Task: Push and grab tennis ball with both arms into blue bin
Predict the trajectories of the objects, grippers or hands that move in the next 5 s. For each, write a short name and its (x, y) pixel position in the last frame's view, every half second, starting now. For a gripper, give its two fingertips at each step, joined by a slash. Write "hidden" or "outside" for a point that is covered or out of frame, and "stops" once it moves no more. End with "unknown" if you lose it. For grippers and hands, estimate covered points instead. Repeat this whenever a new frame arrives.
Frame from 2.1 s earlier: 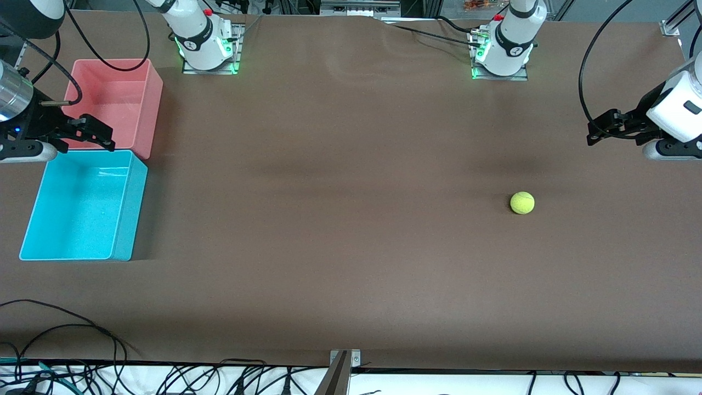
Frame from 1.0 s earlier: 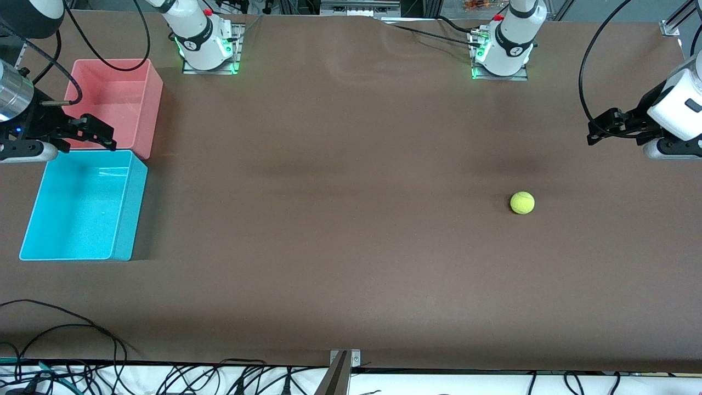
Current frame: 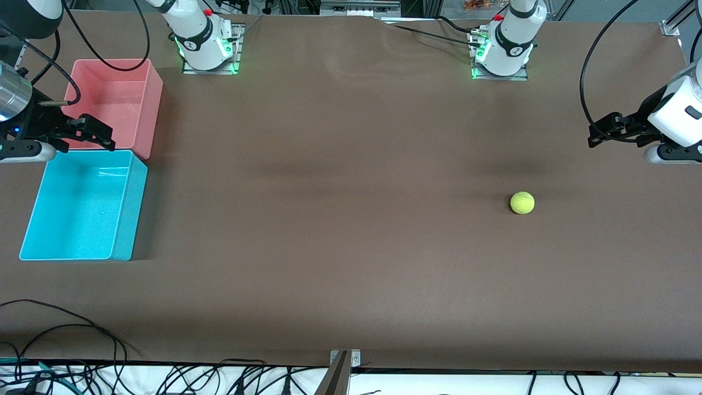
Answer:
robot's left gripper: (592, 142)/(636, 142) (591, 142)/(636, 142) (591, 142)/(636, 142) (591, 142)/(636, 142) (591, 142)/(635, 142) (582, 137)/(626, 139) (577, 138)/(621, 140) (568, 161)/(609, 162) (576, 172)/(616, 172) (583, 176)/(612, 177) (601, 175)/(602, 175)

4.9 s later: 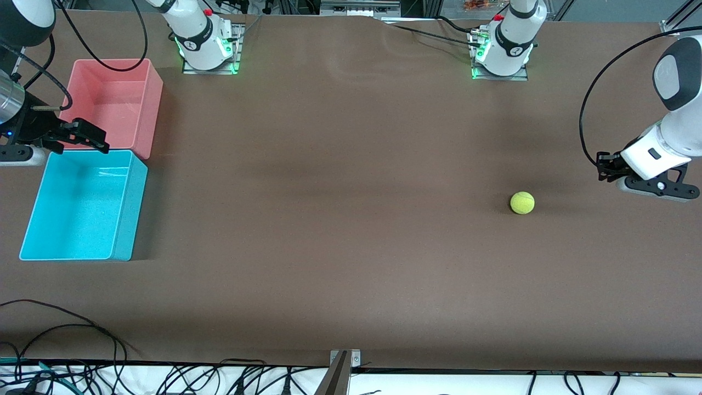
yellow tennis ball: (522, 203) (522, 203) (522, 203) (522, 203) (522, 203) (522, 203) (522, 203) (522, 203) (513, 203) (476, 205) (413, 212)
robot's left gripper: (600, 176)/(608, 177) (591, 177)/(591, 177) (578, 190)/(579, 190) (564, 192)/(564, 192) (556, 192)/(556, 192) (553, 194)/(553, 194) (549, 202)/(549, 203) (544, 206)/(544, 207) (539, 208)/(539, 208) (490, 212)/(490, 212) (493, 214)/(493, 214)

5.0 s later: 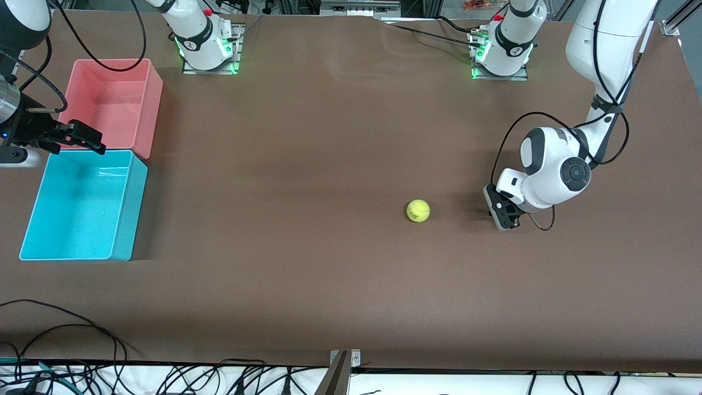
yellow tennis ball: (418, 211) (367, 222) (322, 236) (288, 250) (266, 263) (253, 275) (247, 284) stops
robot's left gripper: (492, 214)/(492, 214) (502, 215)/(502, 216) (526, 216)/(532, 226) (542, 201)/(563, 226) (565, 187)/(591, 213) (583, 182)/(615, 208) (618, 157)/(656, 181) (630, 130)/(677, 151) (605, 109)/(652, 120) (602, 97)/(648, 107) (599, 98)/(646, 109)
robot's right gripper: (60, 150)/(101, 150) (60, 150)/(101, 150) (55, 151)/(97, 151) (53, 151)/(95, 152) (54, 154)/(96, 154) (100, 194)/(137, 192) (147, 227)/(181, 223) (176, 247)/(210, 243) (192, 273)/(224, 270) (216, 283)/(247, 278) (220, 285)/(251, 278)

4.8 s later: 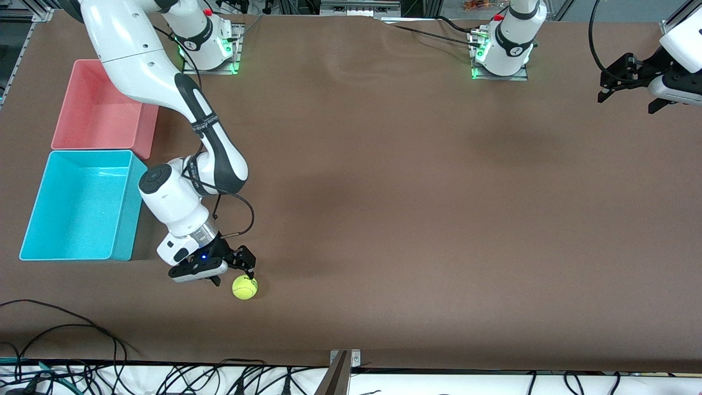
yellow tennis ball: (245, 287) (245, 287) (245, 287) (245, 287) (245, 287) (245, 288) (245, 289) (245, 289) (217, 274) (186, 258) (155, 241)
robot's left gripper: (601, 98)/(648, 108) (598, 99)/(645, 110) (600, 100)/(648, 111) (601, 100)/(649, 111) (600, 100)/(648, 111) (594, 89)/(639, 100) stops
robot's right gripper: (220, 283)/(251, 276) (225, 286)/(255, 278) (229, 287)/(259, 279) (229, 289)/(259, 281) (229, 292)/(256, 286) (229, 292)/(256, 286) (234, 293)/(254, 288) (234, 293)/(254, 288) (222, 289)/(243, 283) (190, 277)/(212, 270) (143, 245)/(166, 239)

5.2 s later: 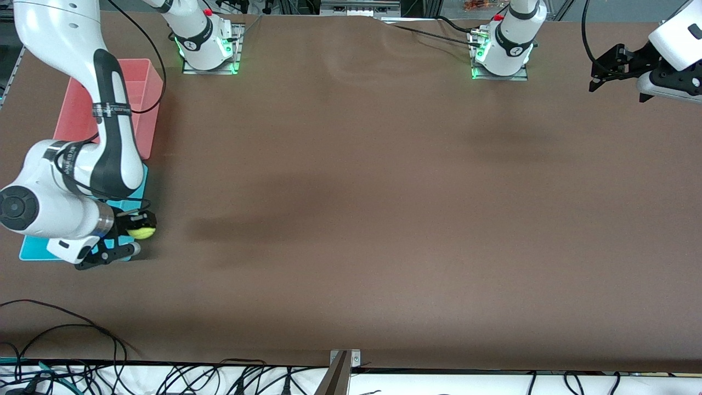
yellow tennis ball: (140, 226) (97, 205) (80, 195) (82, 191) stops
robot's right gripper: (129, 231)/(151, 224) (87, 210)/(110, 203) (67, 199)/(88, 191) (73, 197)/(93, 189) (71, 193)/(91, 185) (75, 192)/(93, 185) (77, 192)/(95, 185) (72, 194)/(99, 184) (71, 197)/(99, 186) (56, 213)/(87, 200) (42, 224)/(78, 205)

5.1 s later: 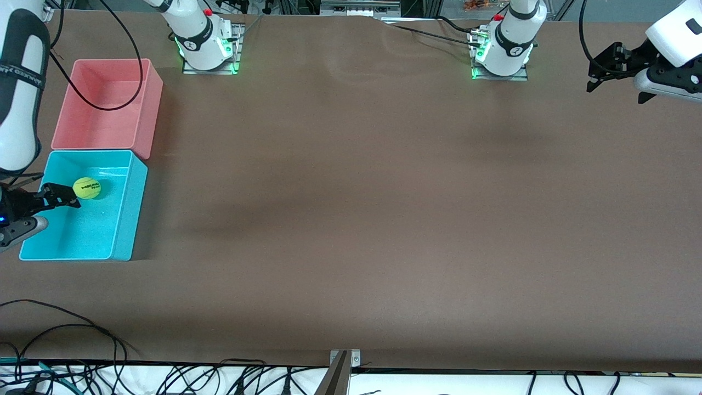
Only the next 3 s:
robot's left gripper: (591, 88)/(638, 98) (597, 92)/(644, 101) (603, 102)/(650, 111) stops
robot's right gripper: (40, 224)/(77, 204) (34, 220)/(75, 199) (23, 186)/(73, 174) (33, 160)/(76, 159) (43, 155)/(85, 156) (46, 154)/(87, 157) (40, 150)/(81, 154)

